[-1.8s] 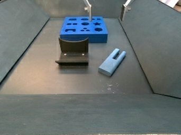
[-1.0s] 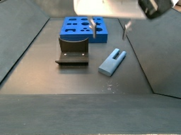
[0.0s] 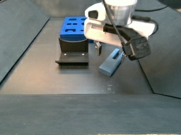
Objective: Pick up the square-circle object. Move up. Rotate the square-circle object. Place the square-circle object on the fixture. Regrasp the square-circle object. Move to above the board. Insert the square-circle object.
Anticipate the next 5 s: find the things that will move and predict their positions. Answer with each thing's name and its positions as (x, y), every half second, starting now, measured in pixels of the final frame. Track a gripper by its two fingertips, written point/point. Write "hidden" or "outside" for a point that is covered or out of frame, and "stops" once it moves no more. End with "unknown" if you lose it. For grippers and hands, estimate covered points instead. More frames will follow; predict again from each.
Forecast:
light blue two-pronged square-circle peg: (113, 62) (113, 62) (111, 62) (113, 63) (113, 62) (115, 53) (115, 47) (115, 45) (117, 45) (117, 45) (118, 46)
gripper: (100, 55)/(121, 61) (102, 60)/(121, 66) (107, 62)/(116, 64) (109, 62)/(117, 65) (109, 62)/(118, 64) (110, 54)/(119, 57) (110, 45)/(120, 48) (111, 44)/(120, 48) (112, 43)/(119, 49) (114, 43)/(117, 49) (116, 43)/(115, 49)

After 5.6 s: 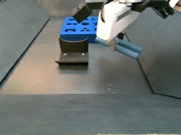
light blue two-pronged square-circle peg: (118, 46) (118, 46) (118, 46) (117, 48) (116, 55) (114, 63) (114, 65) stops
gripper: (118, 44)/(113, 48) (119, 44)/(112, 48) (120, 45)/(111, 47) (121, 46)/(110, 46) (119, 55)/(110, 55) (117, 63)/(108, 63) (123, 59)/(102, 60) (126, 48)/(103, 48) (127, 42)/(105, 45) (124, 42)/(107, 49) (120, 41)/(110, 51)

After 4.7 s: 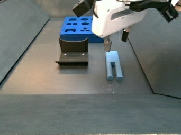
gripper: (122, 41)/(108, 50) (119, 40)/(112, 52) (115, 39)/(116, 53) (112, 39)/(120, 53) (109, 40)/(124, 52) (106, 41)/(126, 50) (104, 43)/(127, 48) (104, 45)/(127, 46) (104, 50)/(127, 51) (103, 59)/(124, 60) (106, 64)/(119, 65)

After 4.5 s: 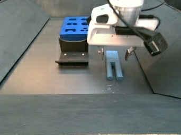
light blue two-pronged square-circle peg: (114, 65) (114, 61) (115, 57) (117, 48) (119, 37) (123, 22) (113, 15) (100, 11) (91, 10) (83, 12) (74, 13)
gripper: (103, 59)/(124, 60) (106, 64)/(119, 65) (108, 58)/(118, 58) (109, 50)/(119, 50) (111, 38)/(122, 38) (114, 23)/(126, 24) (105, 15)/(116, 16) (94, 12)/(105, 13) (86, 11)/(96, 12) (77, 14)/(88, 15) (69, 13)/(80, 13)

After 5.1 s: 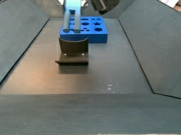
light blue two-pronged square-circle peg: (73, 14) (74, 25) (74, 38) (74, 42) stops
gripper: (67, 12)/(78, 13) (68, 18)/(79, 18) (69, 36)/(78, 36) (69, 43)/(78, 42) (63, 42)/(83, 41) (60, 27)/(82, 26) (63, 19)/(86, 18) (75, 19)/(98, 19) (89, 26)/(110, 27) (93, 28)/(111, 31) (94, 29)/(110, 32)

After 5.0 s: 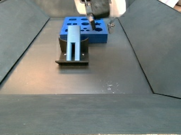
light blue two-pronged square-circle peg: (74, 43) (74, 43) (74, 43) (74, 43) (74, 43) (74, 43) (74, 43) (74, 43) (73, 42) (75, 37) (80, 25)
gripper: (94, 29)/(110, 32) (95, 31)/(107, 32) (97, 33)/(104, 29) (101, 35)/(102, 27) (102, 35)/(102, 27) (101, 35)/(103, 27) (92, 34)/(93, 26) (85, 34)/(84, 26) (79, 35)/(77, 27) (77, 31)/(75, 27) (83, 17)/(82, 12)

